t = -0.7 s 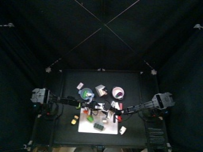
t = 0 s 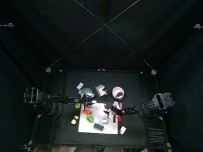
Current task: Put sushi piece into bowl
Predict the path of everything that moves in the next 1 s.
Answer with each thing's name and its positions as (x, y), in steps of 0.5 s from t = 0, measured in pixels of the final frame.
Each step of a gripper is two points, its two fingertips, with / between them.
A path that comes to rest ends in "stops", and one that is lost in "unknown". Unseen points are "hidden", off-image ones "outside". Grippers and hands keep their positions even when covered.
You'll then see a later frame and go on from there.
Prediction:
white sushi piece: (94, 102) (89, 93) (90, 95)
left gripper: (95, 104)/(95, 102) (89, 94)/(89, 92) (90, 96)/(90, 93)

